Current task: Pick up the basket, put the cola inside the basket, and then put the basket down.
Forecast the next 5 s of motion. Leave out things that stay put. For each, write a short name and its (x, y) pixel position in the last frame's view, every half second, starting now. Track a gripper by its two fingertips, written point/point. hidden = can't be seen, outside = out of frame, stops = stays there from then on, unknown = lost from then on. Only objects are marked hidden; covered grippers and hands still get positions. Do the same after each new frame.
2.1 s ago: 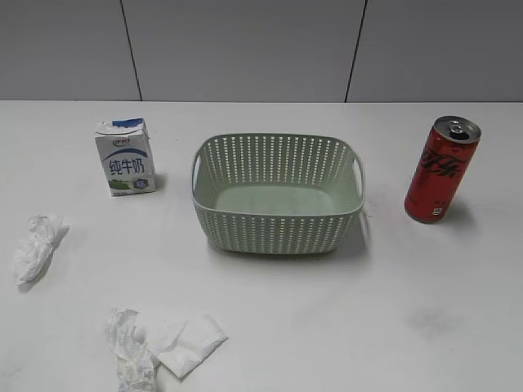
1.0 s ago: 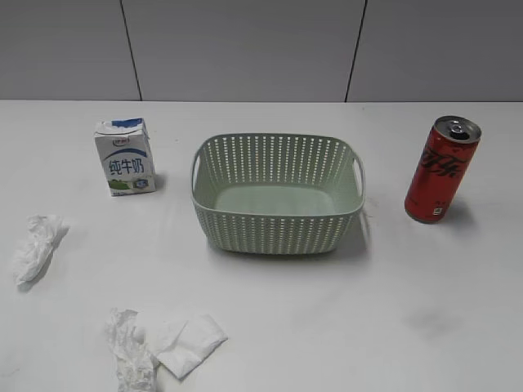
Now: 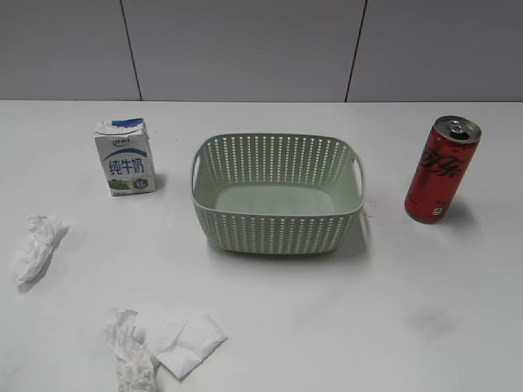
green perforated basket: (278, 194) (278, 194) (278, 194) (278, 194) (278, 194) (278, 194) (283, 195) (283, 188) (272, 195) (259, 216) (263, 212)
robot's left gripper: outside outside outside/(35, 134) (119, 131)/(167, 138) (171, 164)/(215, 168) (188, 194)/(221, 194) (209, 194)/(209, 194) (202, 176)/(202, 176) (166, 224)/(166, 224) (178, 212)/(178, 212) (181, 209)/(181, 209)
robot's right gripper: outside outside outside outside outside outside outside outside outside outside (459, 10)/(503, 9)

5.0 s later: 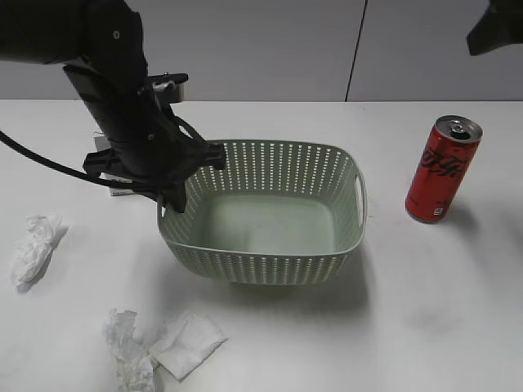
green perforated basket: (263, 212) (263, 212) (264, 210) (266, 209) (269, 213) (270, 217) (269, 220) (269, 223) (269, 220) (266, 220) (263, 220)
robot's left gripper: (181, 209)/(181, 209) (181, 209)/(181, 209) (182, 208)/(182, 208) (186, 207)/(186, 207) (185, 215)/(185, 215) (186, 219)/(186, 219) (184, 223)/(184, 223) (183, 224)/(183, 224) (184, 221)/(184, 221) (179, 218)/(179, 218) (179, 217)/(179, 217)
robot's right gripper: (459, 10)/(503, 9) (394, 101)/(429, 98) (401, 88)/(437, 85) (450, 29)/(494, 31) outside outside outside outside outside (494, 50)/outside (438, 81)/(490, 81)

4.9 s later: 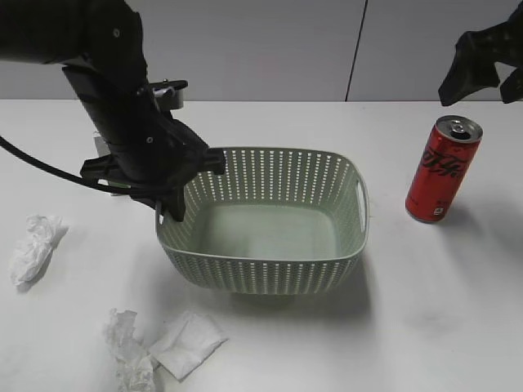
red cola can: (442, 169) (442, 169) (446, 165) (456, 155) (409, 115) (333, 125) (300, 185) (297, 199) (296, 201) (299, 200) (303, 198)
robot's right gripper: (443, 72)/(496, 74) (423, 114)/(473, 113) (423, 129)/(460, 128) (442, 104)/(481, 102) (424, 19)/(465, 13) (284, 95)/(322, 78) (265, 156)/(299, 139) (259, 158)/(302, 136) (278, 43)/(328, 32) (465, 6)/(512, 11) outside

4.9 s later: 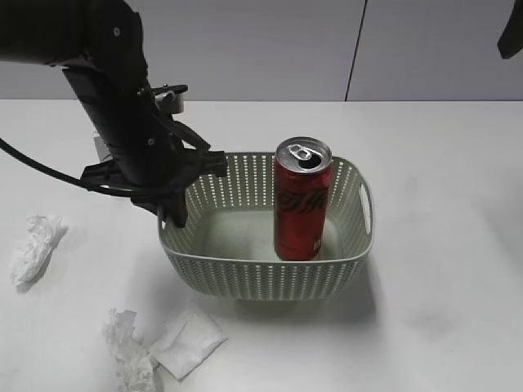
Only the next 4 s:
green perforated basket: (266, 225) (273, 224) (279, 227) stops
red cola can: (302, 198) (307, 197) (310, 203) stops
robot's left gripper: (181, 224)/(181, 224) (193, 227)/(193, 227) (201, 228)/(201, 228) (201, 227)/(201, 227) (179, 222)/(225, 217) (121, 172)/(179, 169) outside outside outside
robot's right gripper: (515, 19)/outside outside outside stops

